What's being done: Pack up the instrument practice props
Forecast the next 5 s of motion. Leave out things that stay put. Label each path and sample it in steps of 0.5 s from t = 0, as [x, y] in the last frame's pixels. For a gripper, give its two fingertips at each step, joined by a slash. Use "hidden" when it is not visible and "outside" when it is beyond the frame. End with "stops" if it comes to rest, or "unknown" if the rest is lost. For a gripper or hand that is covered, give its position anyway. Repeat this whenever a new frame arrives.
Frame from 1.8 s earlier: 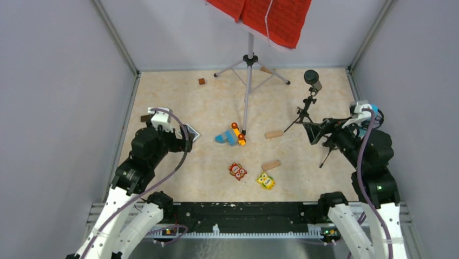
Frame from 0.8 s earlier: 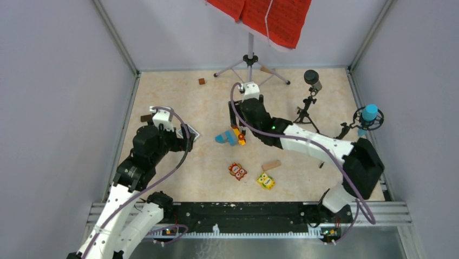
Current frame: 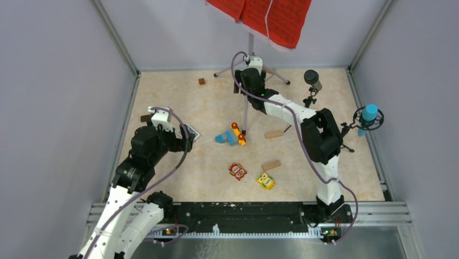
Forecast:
music stand with perforated desk: [254, 57] [254, 56] [251, 55] [247, 64] [235, 70] [232, 73] stops
red sheet of music: [227, 6] [229, 5] [226, 5] [210, 13] [194, 25] [191, 32] stops
red sheet of music: [277, 19] [275, 17] [274, 16] [281, 19] [276, 23] [278, 27] stops
blue deck of playing cards: [189, 134] [189, 134] [189, 134] [189, 134] [189, 139] [189, 144] stops
robot's left gripper: [173, 130]/[194, 134] [172, 130]/[193, 133] [171, 130]/[192, 133] [171, 130]/[192, 133] [171, 130]/[192, 133] [171, 130]/[192, 133] [170, 130]/[191, 132] [168, 123]/[190, 128] [165, 95]/[187, 108] [177, 52]/[200, 66] [173, 49]/[198, 60]
robot's right gripper: [239, 84]/[254, 84] [243, 72]/[254, 72] [240, 71]/[248, 69] [235, 89]/[241, 84] [228, 106]/[231, 100] [229, 115]/[232, 107] [236, 112]/[243, 100] [260, 119]/[271, 109] [287, 111]/[298, 104] [268, 88]/[276, 82] [250, 68]/[258, 64]

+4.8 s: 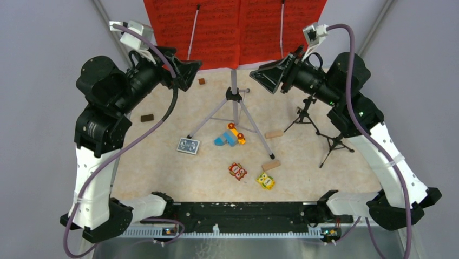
red sheet of music: [193, 33] [193, 33] [193, 33] [193, 33] [194, 33] [194, 33] [193, 33] [193, 33] [189, 34] [190, 39] [196, 45]
robot's left gripper: [177, 48]/[201, 60] [174, 44]/[200, 56] [176, 42]/[199, 53] [180, 39]/[203, 49] [183, 39]/[205, 51] [184, 40]/[206, 51] [186, 39]/[204, 46] [196, 36]/[201, 38] [197, 41]/[197, 41] [197, 44]/[197, 44] [200, 50]/[200, 50]
robot's right gripper: [251, 73]/[258, 68] [256, 57]/[265, 51] [245, 54]/[255, 50] [236, 48]/[244, 46] [232, 48]/[239, 46] [223, 50]/[228, 48] [221, 44]/[222, 44] [221, 45]/[222, 44] [222, 44]/[223, 44] [222, 41]/[222, 41] [224, 41]/[224, 41]

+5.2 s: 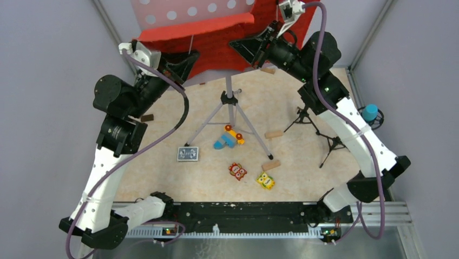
music stand with perforated desk: [227, 75] [222, 76] [222, 76] [222, 76] [222, 76] [221, 76] [221, 76] [219, 75] stops
red sheet of music: [198, 47] [207, 50] [229, 72] [255, 118] [258, 149] [267, 149] [284, 144] [294, 147] [293, 152] stops
red sheet of music: [273, 29] [269, 29] [268, 29] [268, 29] [269, 29] [269, 29] [267, 29] [264, 29] stops
blue deck of playing cards: [188, 154] [188, 165] stops
robot's left gripper: [200, 51]/[200, 51] [200, 53]/[200, 53] [200, 53]/[200, 53] [196, 49]/[203, 56] [191, 46]/[212, 65] [189, 46]/[213, 67] [188, 47]/[212, 67] [185, 48]/[209, 66] [175, 52]/[201, 67] [154, 51]/[183, 66] [158, 33]/[188, 54]
robot's right gripper: [229, 43]/[229, 43] [245, 48]/[245, 48] [276, 66]/[276, 66] [297, 119]/[297, 119] [272, 160]/[272, 160] [290, 158]/[290, 158] [306, 159]/[306, 159] [306, 159]/[309, 161] [310, 149]/[323, 157] [302, 131]/[314, 133] [306, 120]/[320, 117]

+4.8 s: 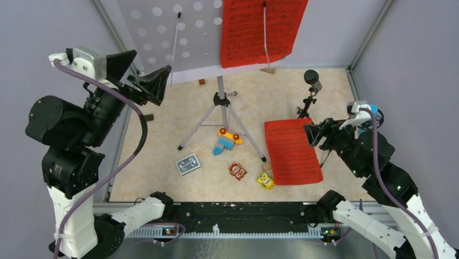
robot's left gripper: [140, 49]/[172, 63] [204, 38]/[229, 63] [223, 40]/[247, 59] [222, 41]/[247, 59] [202, 23]/[232, 55] outside/[249, 26] outside/[249, 9] outside/[252, 10] outside/[254, 16] outside/[258, 25] [236, 4]/[256, 26]
robot's right gripper: [304, 123]/[318, 122] [306, 119]/[320, 115] [301, 117]/[315, 111] [293, 121]/[306, 114] [291, 126]/[303, 118] [292, 128]/[303, 120] stops

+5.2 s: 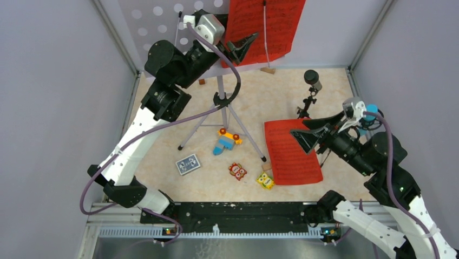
red sheet of music: [263, 30] [264, 30] [264, 30] [265, 30] [265, 30] [265, 31] [255, 33] [239, 47] [236, 76] [233, 102] [231, 113]
robot's left gripper: [240, 12]/[257, 31] [244, 26]/[252, 33] [244, 27]/[244, 28] [244, 28]/[244, 28] [244, 29]/[244, 29] [245, 29]/[245, 29] [240, 32]/[240, 32] [200, 39]/[200, 39] [188, 69]/[188, 69] [199, 90]/[199, 90] [193, 96]/[193, 96]
robot's right gripper: [290, 128]/[301, 120] [279, 90]/[291, 83] [270, 54]/[282, 52] [260, 38]/[270, 36] [257, 28]/[261, 28] [259, 26]/[259, 26] [264, 27]/[264, 27] [265, 28]/[265, 28] [252, 65]/[264, 48] [244, 79]/[254, 55] [245, 84]/[252, 59]

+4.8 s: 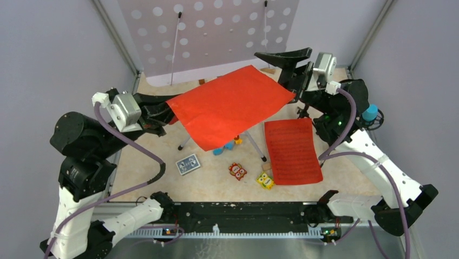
red sheet of music: [293, 152] [293, 152] [293, 152] [293, 152] [293, 152] [293, 153] [293, 157] [293, 159] stops
red sheet of music: [231, 107] [232, 122] [234, 123] [260, 127] [284, 145] [287, 144] [287, 137] [287, 139] [288, 147] [290, 156] [290, 157]
robot's left gripper: [192, 93]/[192, 93] [196, 99]/[196, 99] [194, 86]/[209, 113] [198, 85]/[215, 112] [199, 84]/[218, 106] [192, 87]/[212, 108] [190, 87]/[210, 108] [187, 88]/[208, 108] [187, 90]/[208, 109] [187, 93]/[208, 112] [178, 101]/[200, 117]
robot's right gripper: [245, 80]/[254, 56] [246, 83]/[249, 65] [249, 85]/[249, 85] [280, 110]/[280, 110] [294, 146]/[294, 146] [293, 135]/[293, 135] [291, 132]/[291, 132] [288, 139]/[288, 139] [290, 143]/[290, 143] [293, 144]/[293, 144] [296, 133]/[312, 131]

